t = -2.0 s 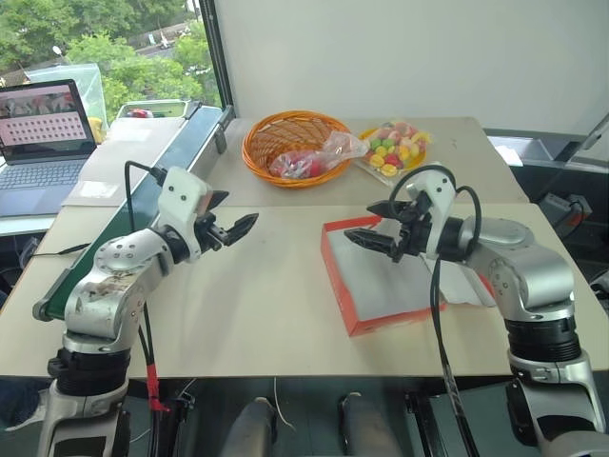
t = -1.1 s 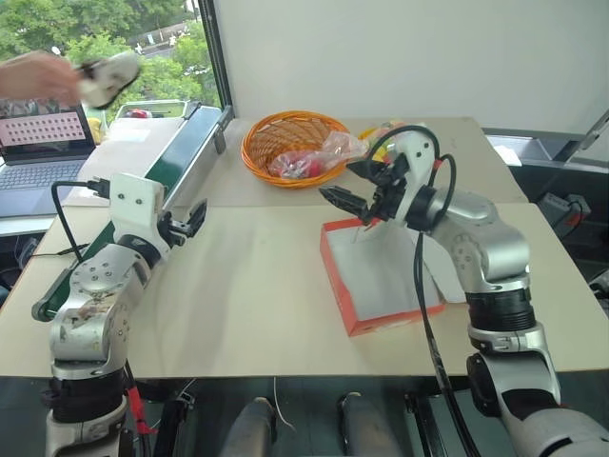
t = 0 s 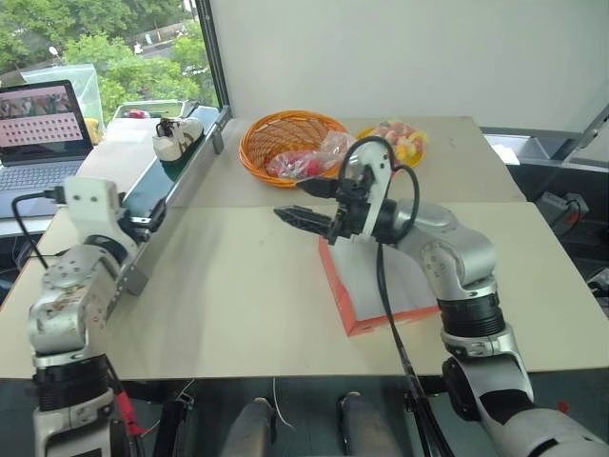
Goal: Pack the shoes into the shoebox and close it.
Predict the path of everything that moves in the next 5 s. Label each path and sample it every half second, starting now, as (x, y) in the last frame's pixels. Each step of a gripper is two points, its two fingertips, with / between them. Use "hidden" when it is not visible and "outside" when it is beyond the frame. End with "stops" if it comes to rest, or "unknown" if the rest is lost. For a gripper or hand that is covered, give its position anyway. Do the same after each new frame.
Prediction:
white sneaker with brown laces: (178, 139) (157, 167) (135, 196) (114, 227) (199, 172) (285, 118) (312, 133) (337, 171) (369, 220) (396, 261) (399, 263)
left gripper: (124, 193)/(165, 199) (103, 202)/(143, 209) (94, 218)/(135, 223) (88, 235)/(128, 240) (170, 184)/(206, 191) (253, 132)/(285, 142) (284, 146)/(311, 155) (277, 162)/(307, 171) (270, 182)/(302, 191) (257, 201)/(292, 209) (251, 201)/(287, 208)
right gripper: (274, 210)/(295, 184) (262, 219)/(283, 190) (261, 220)/(282, 190) (264, 218)/(285, 189) (290, 166)/(309, 157) (316, 113)/(332, 125) (324, 117)/(330, 129) (346, 157)/(354, 162) (372, 206)/(382, 205) (395, 247)/(406, 240) (389, 244)/(402, 234)

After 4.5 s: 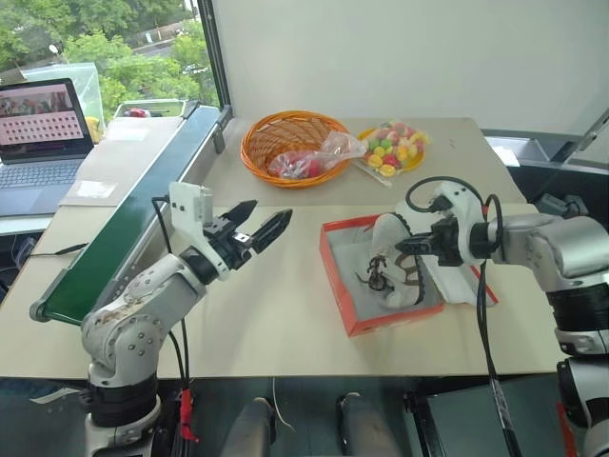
white sneaker with brown laces: hidden hidden hidden hidden hidden hidden hidden (202, 100) (187, 124) (168, 149) (147, 177)
left gripper: (257, 201)/(292, 209) (251, 201)/(287, 208) (245, 201)/(283, 207) (241, 199)/(279, 206) (199, 198)/(240, 205) (140, 203)/(184, 206) (106, 209)/(151, 210) (113, 208)/(159, 213) (114, 203)/(160, 207) (110, 217)/(157, 222) (77, 222)/(123, 222)
right gripper: (395, 247)/(406, 240) (389, 244)/(402, 234) (383, 241)/(398, 229) (362, 211)/(385, 186) (328, 205)/(349, 178) (278, 221)/(296, 191) (245, 238)/(262, 203) (238, 237)/(256, 203) (237, 228)/(258, 196) (243, 238)/(265, 208) (243, 240)/(263, 209)

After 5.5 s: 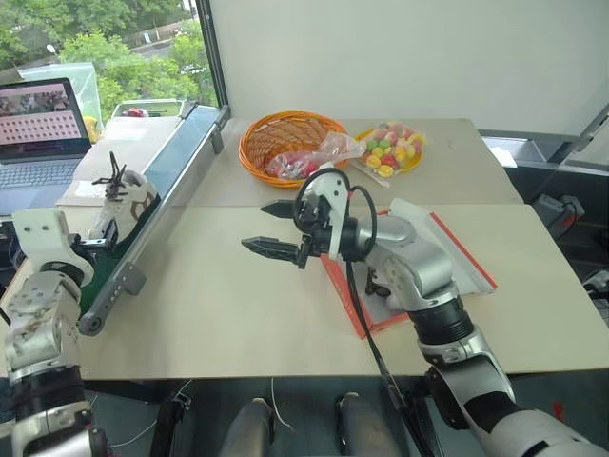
white sneaker with brown laces: (122, 208) (110, 228) (159, 161) (249, 160) (263, 166) (262, 173) (269, 171) (274, 170) (297, 180) (337, 181) (371, 219)
left gripper: (70, 225)/(114, 220) (87, 232)/(120, 234) (138, 171)/(167, 169) (227, 178)/(253, 176) (242, 184)/(266, 179) (244, 189)/(269, 183) (252, 182)/(277, 180) (258, 177)/(284, 177) (243, 173)/(271, 174) (235, 175)/(265, 177) (250, 190)/(278, 192)
right gripper: (241, 242)/(260, 208) (247, 239)/(267, 206) (246, 235)/(269, 204) (252, 192)/(281, 171) (257, 170)/(287, 157) (261, 164)/(287, 156) (269, 153)/(291, 149) (278, 143)/(293, 143) (301, 153)/(315, 151) (341, 151)/(355, 147) (369, 189)/(383, 183)

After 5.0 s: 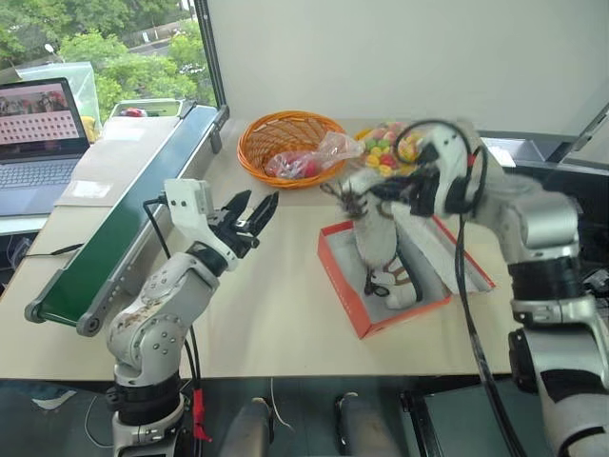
white sneaker with brown laces: (371, 219) (365, 274) (364, 276) (366, 276) (370, 277) (359, 276) (360, 277) (360, 277) hidden hidden hidden
red shoebox with hinged lid: (389, 271) (389, 271) (390, 272) (393, 273) (397, 274) (386, 271) (387, 272) (381, 269) (373, 266) (368, 259) (364, 255)
left gripper: (250, 190)/(278, 192) (250, 197)/(277, 198) (255, 197)/(283, 203) (275, 205)/(299, 221) (303, 219)/(320, 242) (308, 221)/(320, 248) (295, 217)/(308, 245) (292, 218)/(307, 245) (286, 220)/(303, 246) (278, 224)/(297, 247) (274, 226)/(295, 248)
right gripper: (369, 189)/(383, 183) (359, 248)/(371, 241) (352, 236)/(371, 217) (380, 227)/(400, 210) (435, 271)/(444, 268) (460, 331)/(465, 333) (448, 297)/(454, 296) (441, 257)/(447, 257) (397, 267)/(403, 265) (377, 263)/(383, 259) (366, 242)/(374, 237)

